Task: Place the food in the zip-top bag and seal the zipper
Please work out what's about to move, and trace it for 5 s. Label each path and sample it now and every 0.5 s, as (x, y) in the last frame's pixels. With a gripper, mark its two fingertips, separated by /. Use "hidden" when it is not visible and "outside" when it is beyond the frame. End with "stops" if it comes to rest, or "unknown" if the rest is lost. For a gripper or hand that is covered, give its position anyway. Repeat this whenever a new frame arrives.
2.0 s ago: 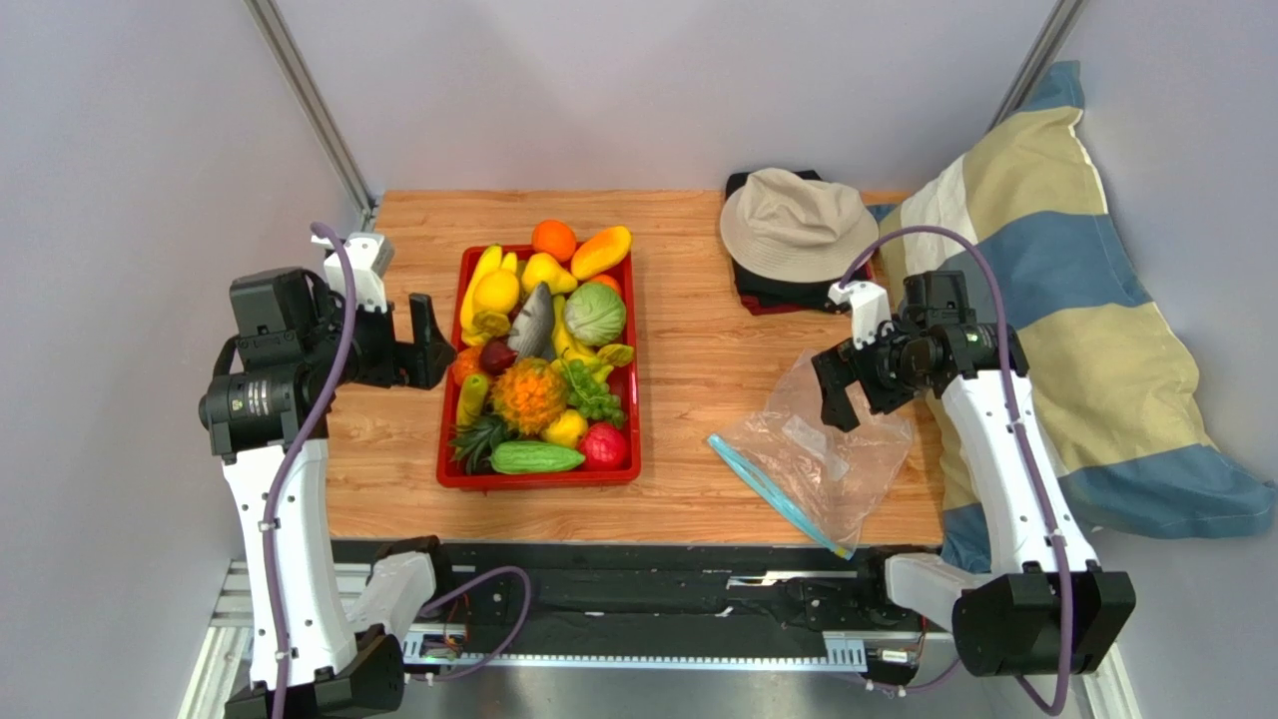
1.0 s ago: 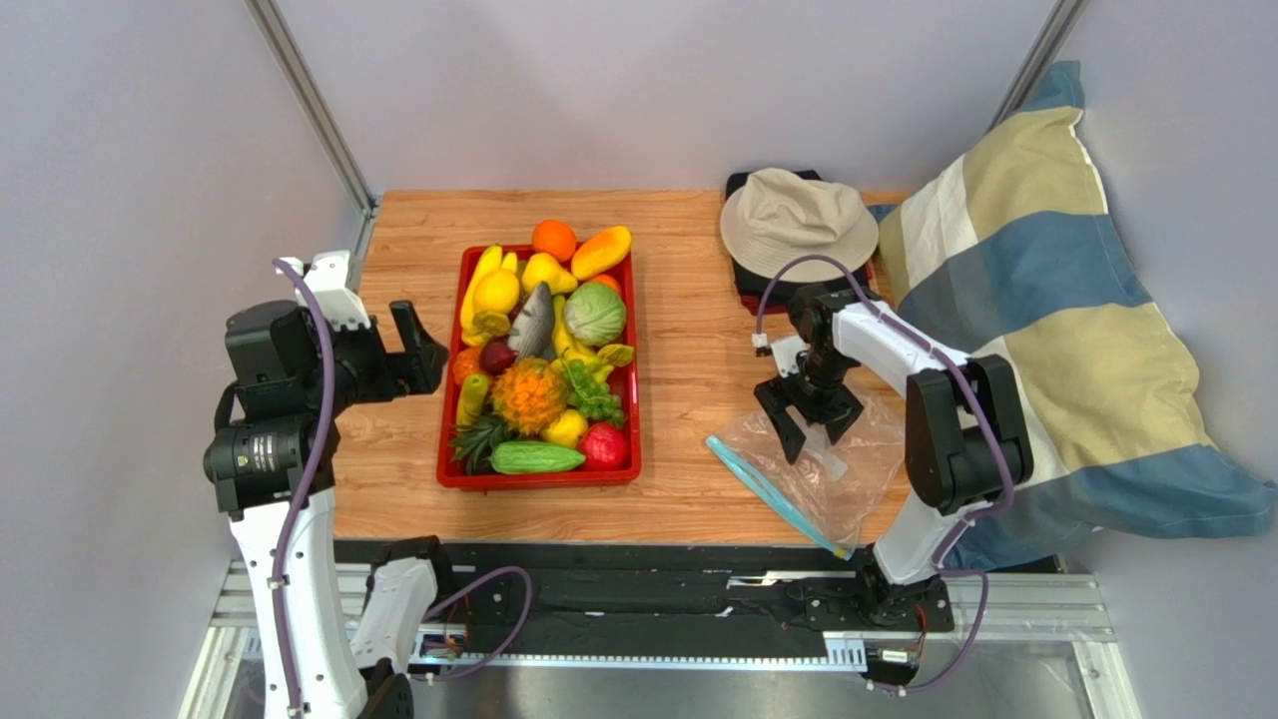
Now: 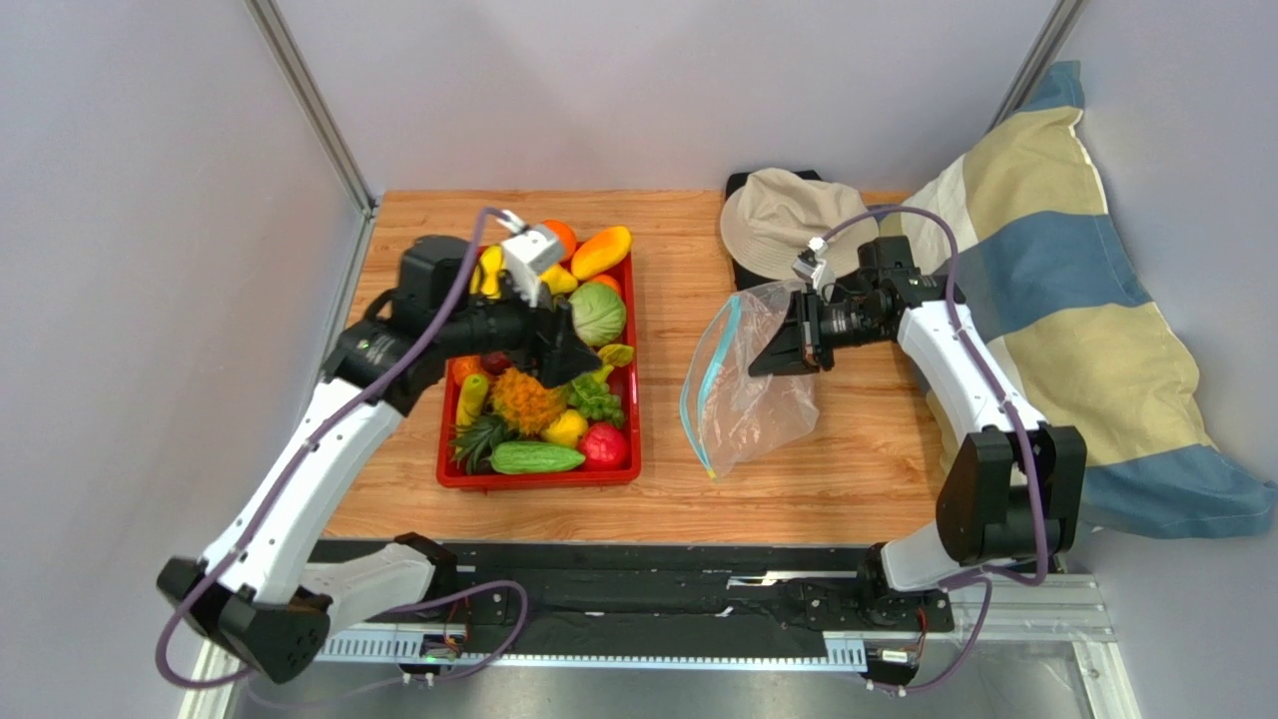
clear zip-top bag with blue zipper: (749, 379) (747, 380) (742, 380) (709, 370) (728, 361) (725, 354) (739, 359) (751, 367) (748, 364) (757, 371) (731, 331)
robot's left gripper: (572, 332)/(602, 360) (667, 360)/(687, 387) (698, 382)/(698, 382) (719, 381)/(719, 381) (705, 361)/(705, 361) (711, 357)/(711, 357) (725, 356)/(725, 356) (730, 361)/(730, 361) (713, 365)/(713, 365) (720, 366)/(720, 366) (722, 329)/(722, 329)
robot's right gripper: (750, 370)/(750, 370) (749, 374)/(749, 374) (746, 373)/(746, 373) (694, 365)/(700, 372) (765, 336)/(787, 344) (749, 355)/(767, 356) (730, 312)/(761, 312) (732, 288)/(764, 292) (748, 300)/(748, 300) (742, 311)/(742, 311) (781, 311)/(787, 311)

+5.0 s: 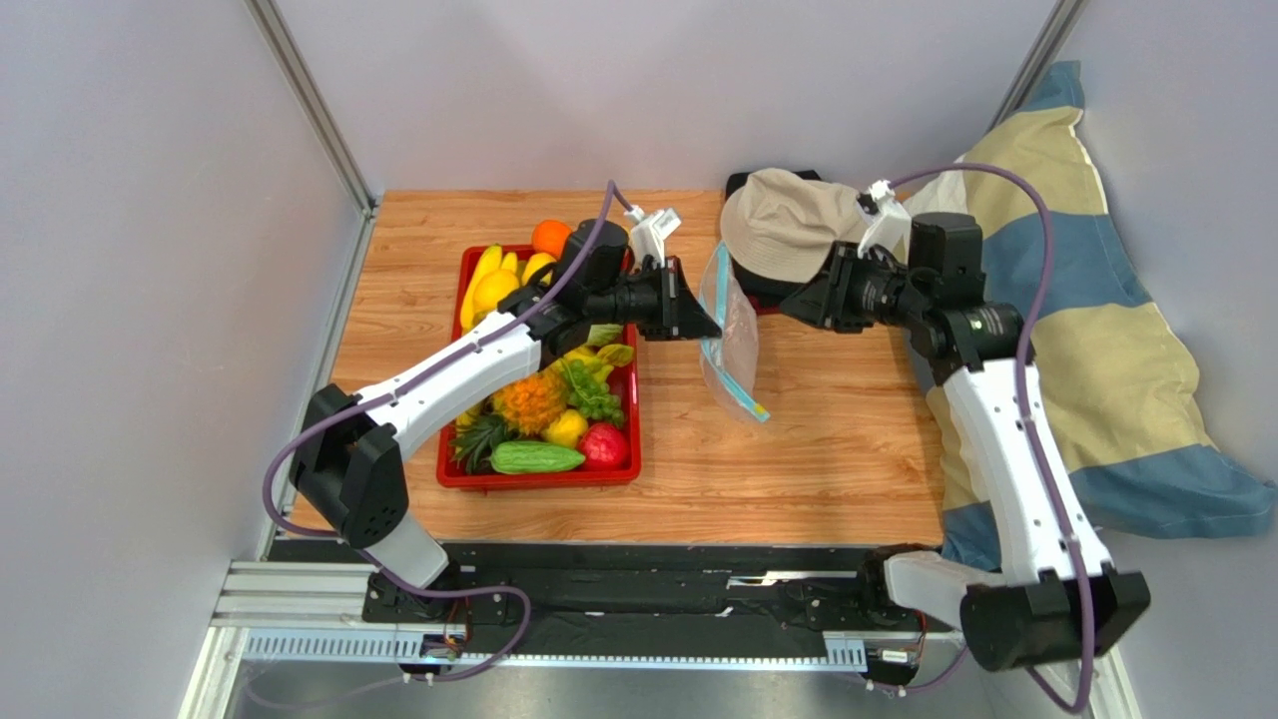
clear zip-top bag with blue zipper: (731, 332) (737, 326) (740, 330) (737, 334) (735, 334) (739, 337) (720, 345) (729, 342) (730, 343) (738, 369) (723, 387)
robot's left gripper: (722, 332)/(722, 332) (727, 326)/(727, 326) (728, 327)/(728, 327) (728, 325)/(728, 325) (728, 321)/(728, 321) (702, 339)/(702, 339) (695, 342)/(695, 342) (719, 341)/(719, 341) (722, 345)/(722, 345) (662, 345)/(680, 349) (597, 331)/(622, 368)
robot's right gripper: (780, 307)/(787, 307) (739, 376)/(750, 373) (726, 388)/(743, 382) (733, 385)/(745, 381) (728, 394)/(730, 393) (776, 359)/(776, 359) (771, 363)/(775, 361) (725, 359)/(750, 344) (742, 338)/(746, 337) (768, 375)/(768, 375) (741, 380)/(741, 380)

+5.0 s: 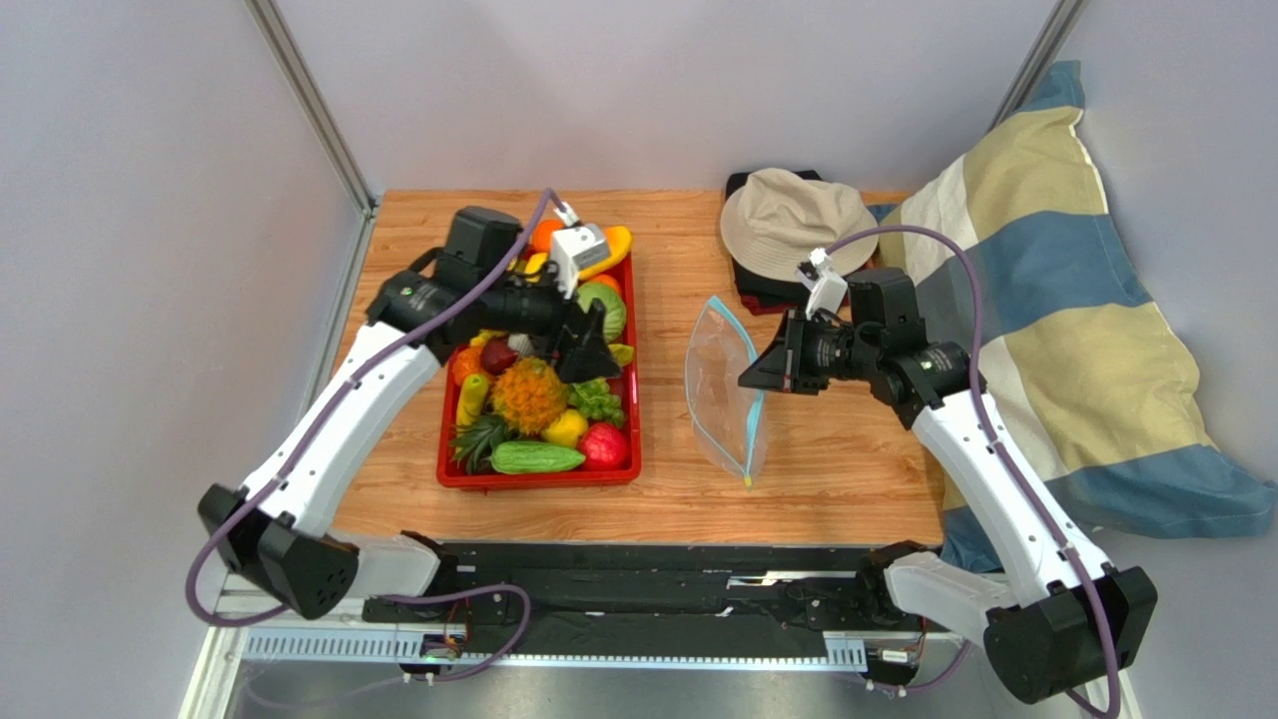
clear zip-top bag with blue zipper: (723, 387) (721, 385) (723, 385) (721, 385) (721, 385) (723, 385) (708, 378) (684, 379) (687, 387) (716, 397) (717, 376)
orange toy pineapple: (515, 407) (515, 407) (515, 407) (519, 407) (521, 406) (514, 386) (565, 356) (627, 374) (635, 399) (639, 395) (641, 366)
robot's left gripper: (596, 331)/(622, 368) (486, 392)/(511, 425) (477, 419)/(499, 453) (474, 406)/(499, 440) (483, 420)/(497, 440) (479, 415)/(479, 416) (539, 375)/(541, 378) (621, 388)/(622, 393) (585, 433)/(587, 438) (611, 424)/(613, 426) (629, 397)/(631, 397)
robot's right gripper: (741, 380)/(741, 380) (732, 374)/(733, 374) (733, 374)/(733, 374) (732, 375)/(732, 375) (732, 375)/(732, 375) (733, 375)/(733, 375) (709, 357)/(709, 357) (678, 361)/(678, 361) (684, 359)/(684, 359) (687, 357)/(687, 357) (674, 370)/(674, 370)

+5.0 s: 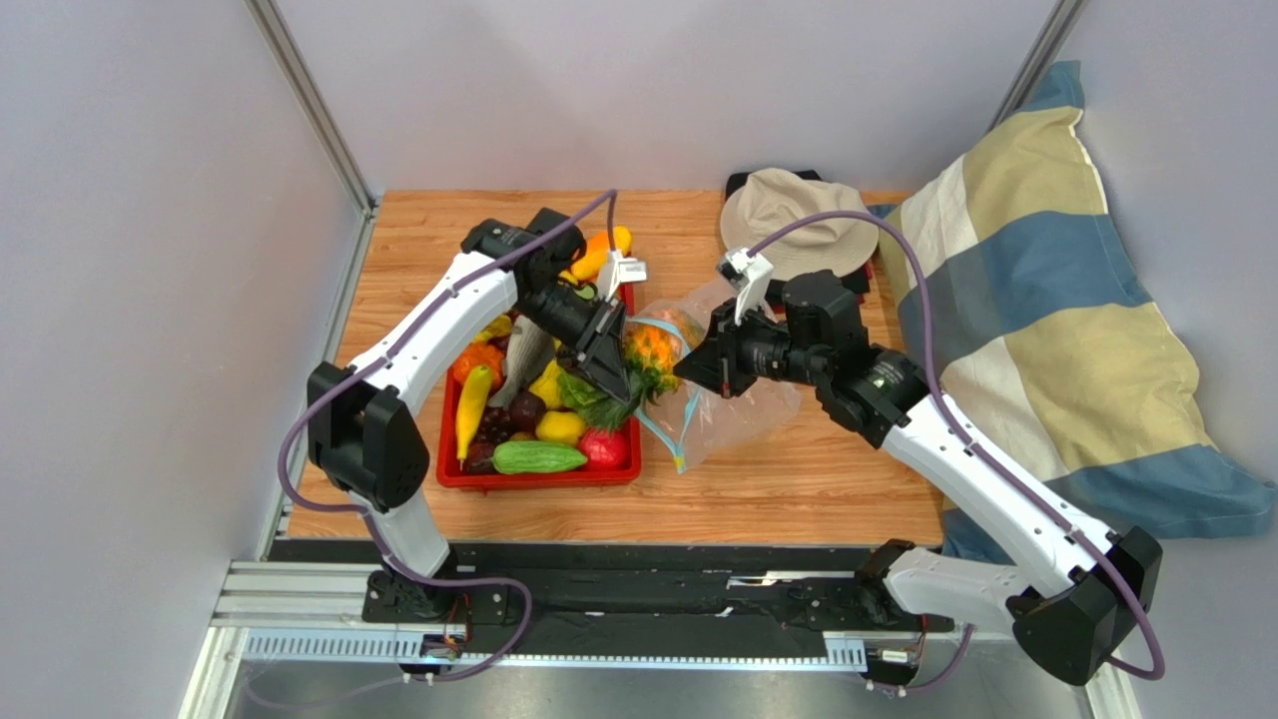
clear zip-top bag with blue zipper: (717, 375) (711, 324) (709, 331) (695, 417) (700, 411) (687, 397) (690, 381) (702, 382) stops
orange toy pineapple: (641, 365) (665, 314) (673, 312) (671, 411) (675, 409) (667, 399) (682, 394) (695, 397) (707, 410) stops
robot's left gripper: (629, 397)/(631, 397) (653, 360)/(656, 359) (640, 344)/(666, 348) (578, 359)/(608, 362) (602, 382)/(628, 380) (635, 391)/(635, 391) (663, 358)/(663, 358) (668, 371)/(668, 371) (593, 328)/(629, 353) (484, 368)/(507, 411) (474, 354)/(487, 399)
robot's right gripper: (674, 370)/(674, 370) (648, 378)/(648, 378) (649, 359)/(649, 359) (664, 359)/(664, 359) (674, 355)/(674, 355) (682, 355)/(682, 355) (729, 378)/(729, 378) (753, 384)/(753, 384) (749, 383)/(749, 383) (744, 376)/(744, 376) (737, 364)/(737, 364)

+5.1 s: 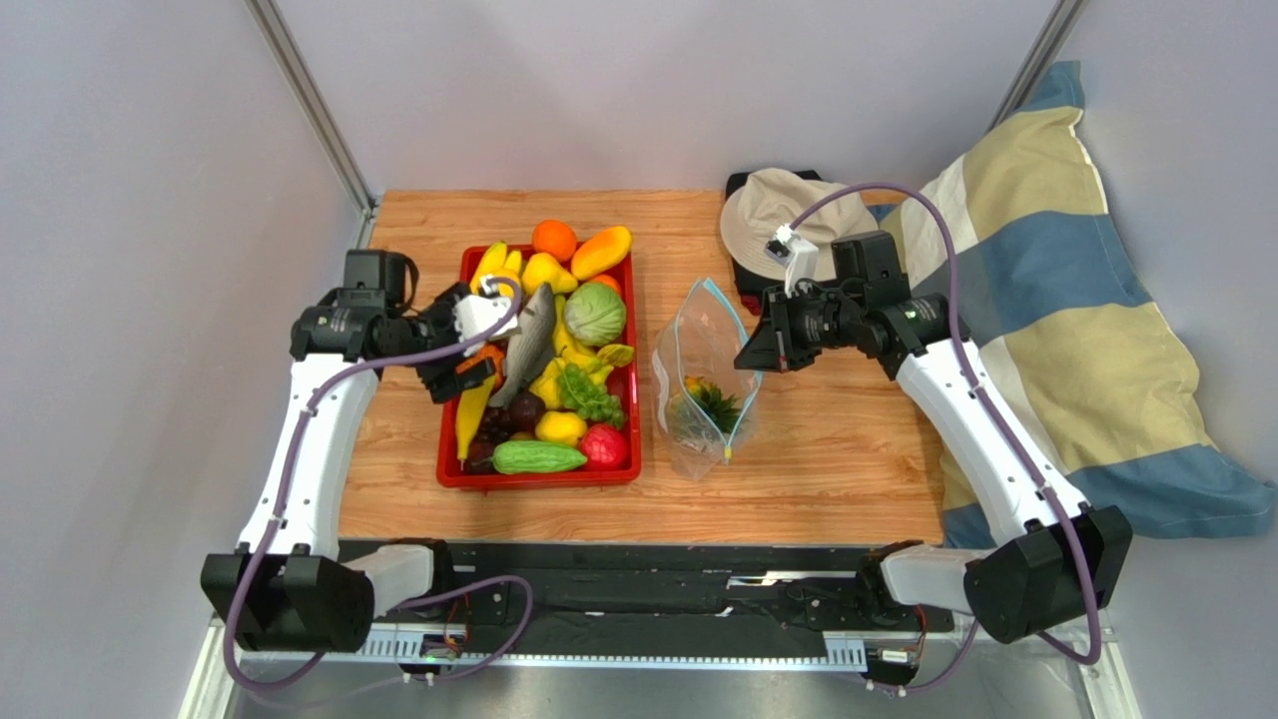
long yellow toy banana: (471, 413) (471, 413) (503, 364) (564, 270) (675, 272) (699, 327) (688, 360) (694, 362) stops
green toy cucumber: (539, 457) (539, 457) (539, 457) (539, 457) (539, 457) (539, 457) (539, 457) (539, 457) (538, 457) (535, 454) (565, 411)
robot's left gripper: (468, 337)/(482, 383) (487, 354)/(496, 392) (493, 367)/(493, 369) (572, 267)/(572, 267) (698, 283)/(698, 283) (716, 334)/(716, 334) (666, 299)/(677, 354) (549, 386)/(554, 433) (529, 445)/(529, 480) (526, 459)/(525, 479) (544, 410)/(544, 428)
robot's right gripper: (736, 362)/(737, 362) (733, 359)/(733, 359) (727, 349)/(727, 349) (717, 351)/(717, 351) (710, 355)/(710, 355) (711, 346)/(711, 346) (721, 338)/(721, 338) (731, 353)/(731, 353) (738, 358)/(738, 358) stops

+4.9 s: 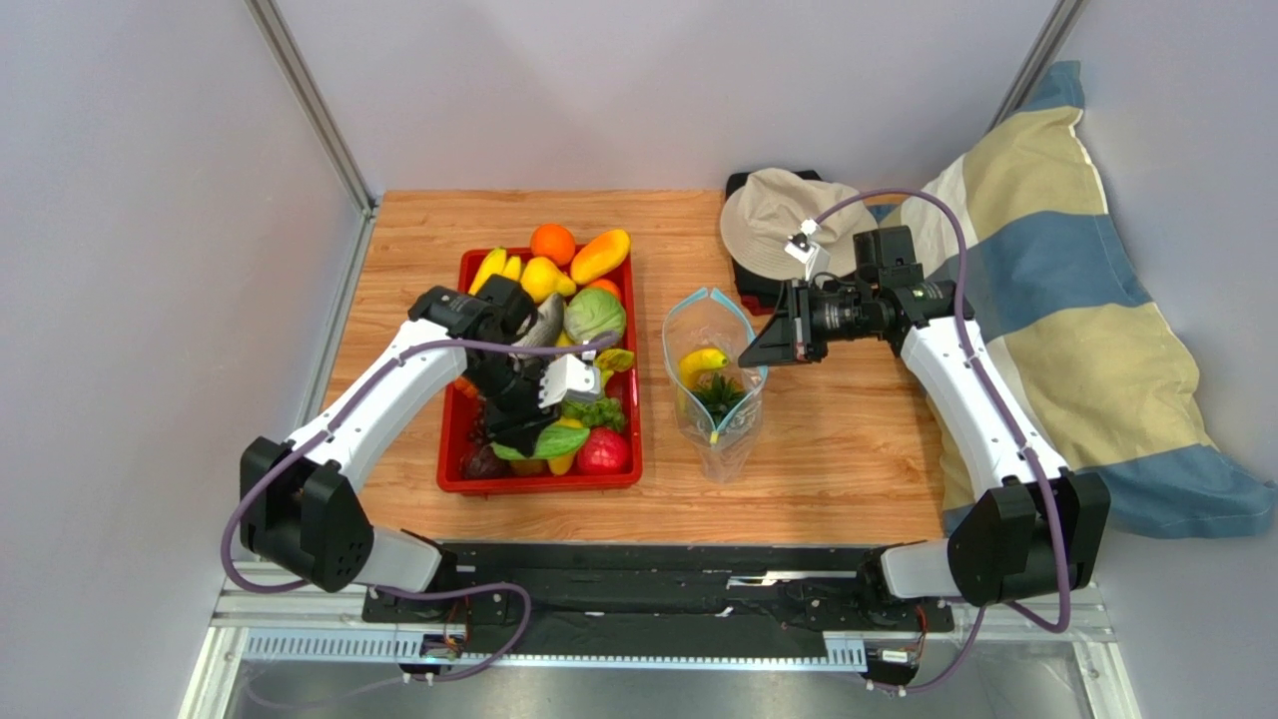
green toy cucumber: (541, 441) (661, 303) (728, 333) (729, 367) (708, 366) (672, 434) (688, 402) (697, 364) (692, 377) (683, 391) (685, 387)
robot's left gripper: (533, 435)/(532, 452) (661, 279)/(669, 297) (726, 330)/(741, 340) (721, 375)/(736, 386) (698, 344)/(706, 363) (661, 443)/(670, 451) (679, 409)/(693, 403) (691, 369)/(706, 358) (673, 337)/(714, 302) (612, 258)/(643, 300) (581, 279)/(611, 305)
robot's right gripper: (740, 361)/(740, 361) (739, 351)/(739, 351) (742, 359)/(742, 359) (747, 378)/(747, 378) (749, 382)/(749, 382) (747, 393)/(747, 393) (749, 386)/(749, 386) (745, 369)/(745, 369) (745, 366)/(745, 366) (743, 360)/(743, 360) (742, 342)/(742, 342)

